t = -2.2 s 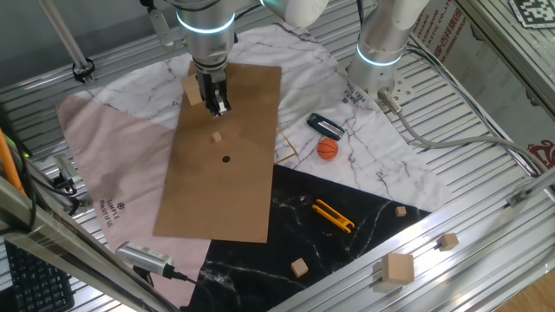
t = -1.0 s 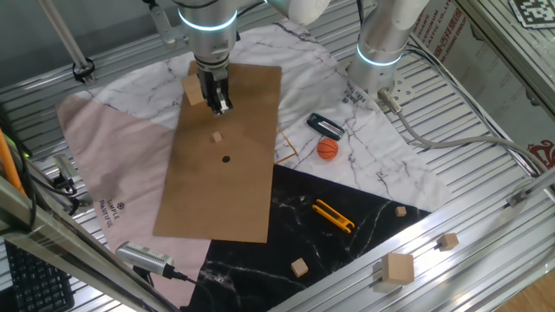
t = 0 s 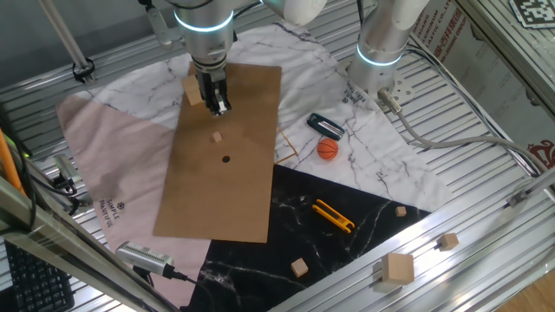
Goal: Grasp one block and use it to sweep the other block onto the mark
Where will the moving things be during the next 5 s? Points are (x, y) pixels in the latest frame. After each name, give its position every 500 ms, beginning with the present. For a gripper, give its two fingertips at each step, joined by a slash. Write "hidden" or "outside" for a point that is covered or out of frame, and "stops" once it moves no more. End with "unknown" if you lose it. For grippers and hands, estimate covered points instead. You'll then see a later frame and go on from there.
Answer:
gripper: (215, 114)/(215, 114) (209, 106)/(209, 106) (202, 87)/(202, 87) (194, 80)/(194, 80) (184, 81)/(184, 81) (191, 68)/(191, 68) (195, 71)/(195, 71) (195, 75)/(195, 75) stops

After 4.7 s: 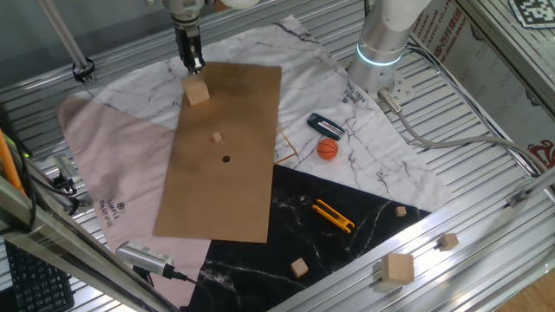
gripper: (194, 77)/(194, 77) (194, 77)/(194, 77) (196, 81)/(192, 74) (194, 82)/(189, 74) (195, 87)/(187, 73) (194, 88)/(186, 75) (194, 90)/(186, 77) stops

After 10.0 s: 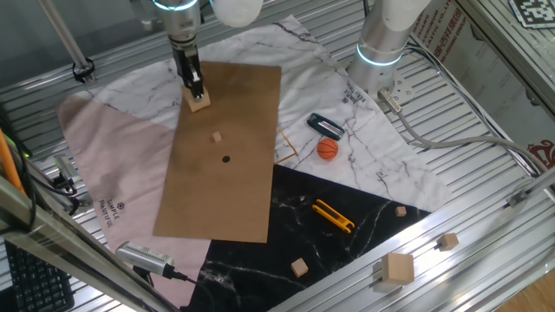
large wooden block: (196, 96) (198, 103) (201, 110) (204, 118) (206, 120) (206, 122) (207, 123) stops
gripper: (197, 101)/(190, 89) (200, 107)/(191, 94) (202, 116)/(194, 103) (206, 123)/(197, 110) (207, 124)/(198, 111) (208, 126)/(198, 113) (208, 127)/(199, 113) (209, 129)/(200, 115) stops

